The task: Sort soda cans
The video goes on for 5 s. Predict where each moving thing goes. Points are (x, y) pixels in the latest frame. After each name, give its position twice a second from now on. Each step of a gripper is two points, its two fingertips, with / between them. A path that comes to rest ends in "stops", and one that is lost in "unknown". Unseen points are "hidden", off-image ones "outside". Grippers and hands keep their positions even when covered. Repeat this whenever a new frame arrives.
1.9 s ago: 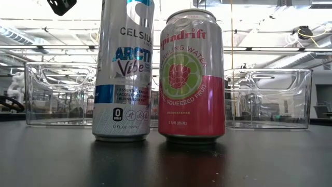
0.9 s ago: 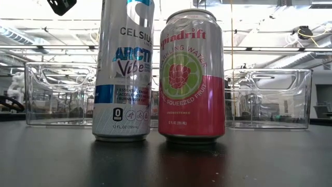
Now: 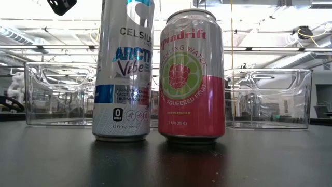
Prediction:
orange and white can: hidden hidden hidden hidden (250, 66) (246, 89) (247, 97) (248, 100) stops
robot's right gripper: outside outside outside (248, 28)/(258, 36) (240, 67)/(255, 69) (240, 91)/(254, 91) (240, 99)/(254, 99) (238, 99)/(256, 100) (233, 83)/(250, 85) (235, 43)/(252, 50) (252, 22)/(270, 33)

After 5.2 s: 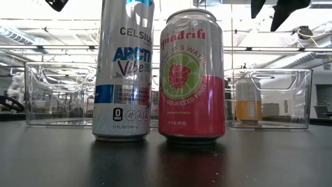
pink and white Spindrift can: (191, 76) (191, 76) (191, 76) (191, 76) (191, 76) (191, 76) (192, 71) (199, 59) (211, 32) (189, 12) (176, 57)
robot's left gripper: outside outside outside outside outside outside outside outside outside outside (80, 7)/(73, 1)
robot's right gripper: (253, 20)/(272, 32) (246, 15)/(265, 29) (240, 13)/(260, 28) outside/(189, 16) (203, 3)/(207, 42) (212, 20)/(206, 57) (194, 39)/(188, 71) (185, 69)/(185, 88) (206, 11)/(207, 44) outside/(196, 5) (165, 58)/(182, 68)

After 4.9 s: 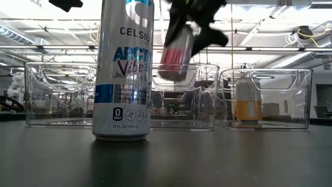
pink and white Spindrift can: (177, 53) (171, 73) (183, 81) (186, 96) (185, 98) stops
robot's left gripper: (81, 4)/outside (71, 15)/(64, 10) (66, 18)/(59, 12) (66, 18)/(59, 12) (66, 18)/(59, 12) (66, 18)/(59, 12) (66, 18)/(59, 12) (66, 18)/(59, 12) (67, 19)/(60, 13) (68, 20)/(62, 13) (67, 19)/(65, 9)
robot's right gripper: (166, 47)/(183, 58) (160, 71)/(177, 79) (170, 79)/(188, 84) (175, 94)/(193, 96) (172, 99)/(193, 100) (170, 86)/(191, 89) (182, 46)/(204, 48) (224, 10)/(245, 25) outside outside outside

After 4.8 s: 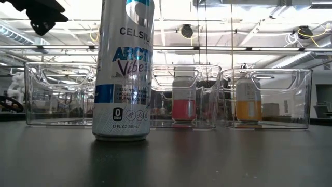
robot's left gripper: (67, 19)/(64, 10) (68, 16)/(66, 6) (69, 13)/(66, 3) (71, 14)/(67, 5) (77, 21)/(69, 2) (78, 18)/outside outside outside outside outside (129, 20)/outside

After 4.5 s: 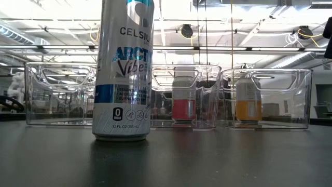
silver and blue Celsius can: (124, 66) (124, 66) (124, 66) (124, 66) (125, 65) (124, 31) (108, 7) (93, 34) (96, 65) (111, 82) (117, 91)
robot's left gripper: outside (129, 20)/outside (129, 39)/outside (140, 49)/(140, 9) (139, 45)/(139, 16) (141, 10)/outside outside (93, 29)/(95, 22) (104, 52)/(105, 47) (119, 71)/(119, 66) (125, 78)/(125, 75)
robot's right gripper: outside outside outside outside outside outside outside (320, 14)/(318, 51) (279, 9)/(292, 45) (259, 14)/(275, 47) (259, 14)/(275, 47)

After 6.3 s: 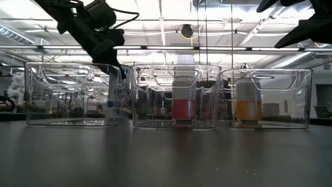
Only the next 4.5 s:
robot's left gripper: (125, 78)/(126, 76) (119, 62)/(120, 58) (92, 46)/(95, 30) (76, 26)/(79, 1) (64, 37)/(70, 10) outside outside outside outside outside
robot's right gripper: (258, 14)/(276, 47) (259, 15)/(276, 48) (260, 15)/(274, 47) (267, 11)/(277, 46) (273, 9)/(281, 45) (279, 8)/(284, 46) outside/(283, 40) outside/(280, 31) outside/(278, 31) outside/(277, 31)

